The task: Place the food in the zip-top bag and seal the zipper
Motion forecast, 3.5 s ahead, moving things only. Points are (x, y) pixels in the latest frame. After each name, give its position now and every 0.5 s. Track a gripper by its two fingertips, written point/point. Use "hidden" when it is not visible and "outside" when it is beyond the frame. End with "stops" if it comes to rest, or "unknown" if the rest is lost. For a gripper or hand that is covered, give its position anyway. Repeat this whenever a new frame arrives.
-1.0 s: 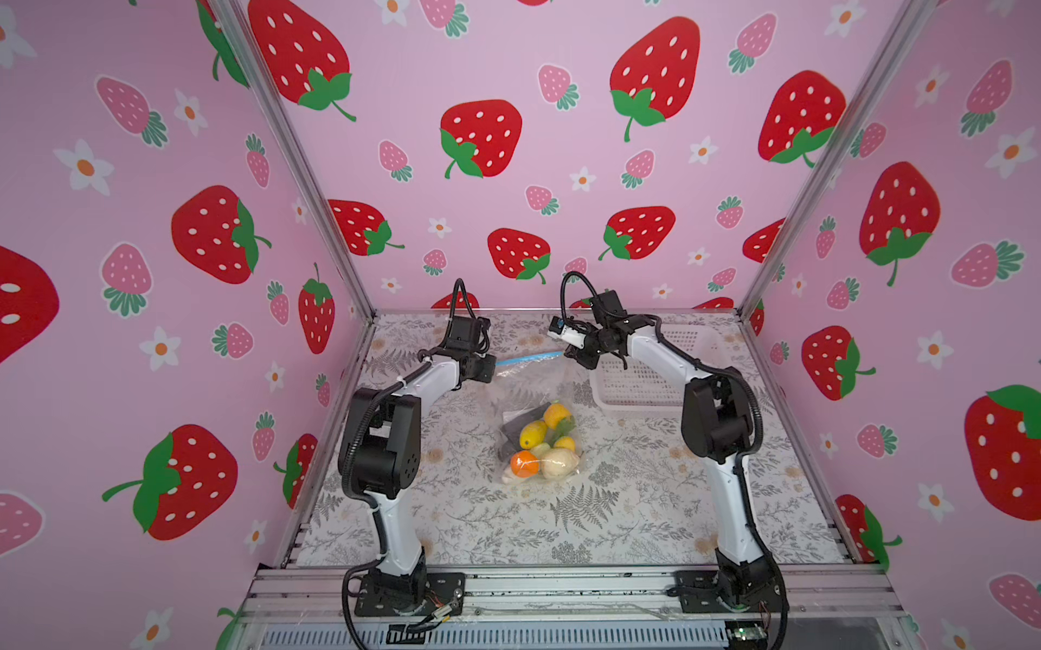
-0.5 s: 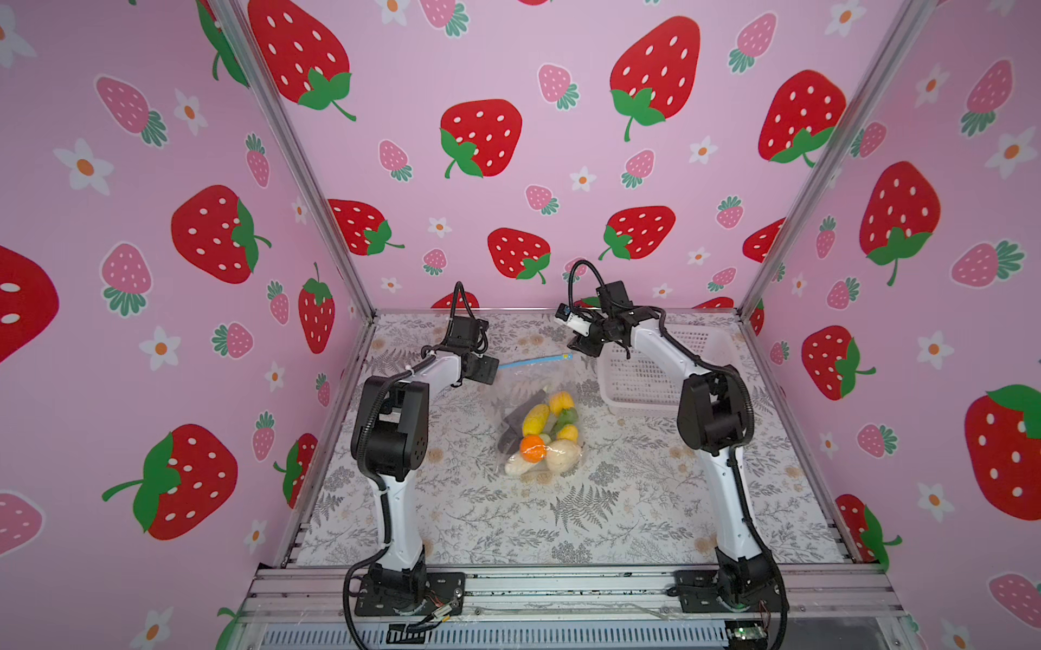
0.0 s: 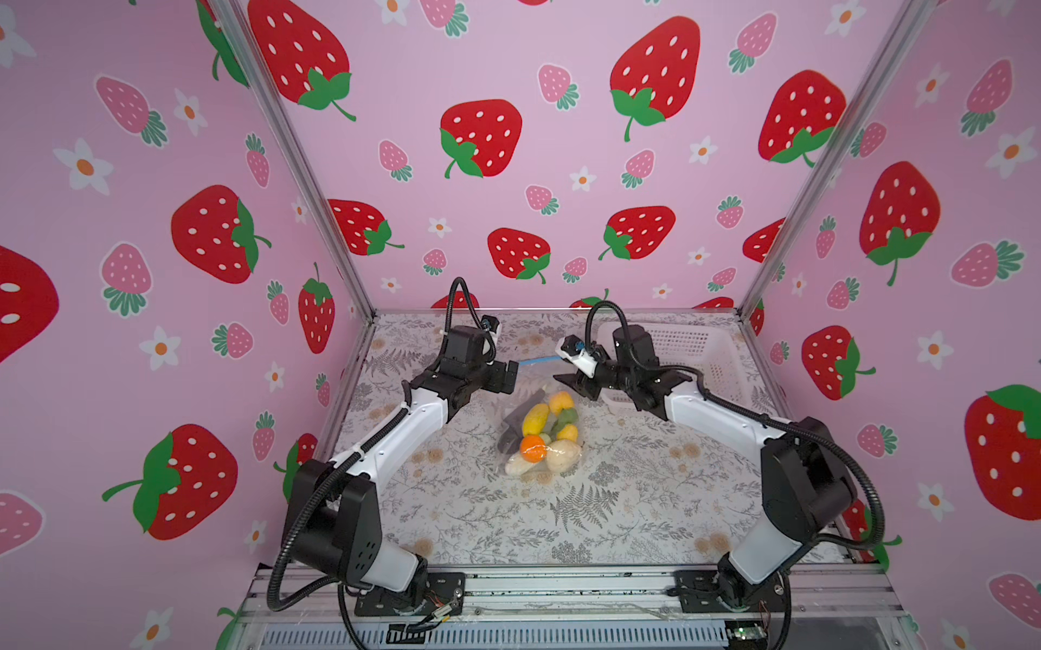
robot's left gripper: (479, 359)/(516, 369) (470, 412)/(509, 416) (465, 415)/(504, 416) (433, 422)/(475, 420) (412, 420)/(451, 414) (416, 411)/(454, 409) (418, 400)/(454, 397) (418, 401)/(455, 399)
robot's right gripper: (552, 376)/(561, 360) (531, 439)/(538, 421) (524, 439)/(531, 421) (566, 425)/(578, 407) (675, 415)/(701, 412) (696, 414)/(722, 415) (697, 394)/(723, 396) (687, 392)/(727, 395)

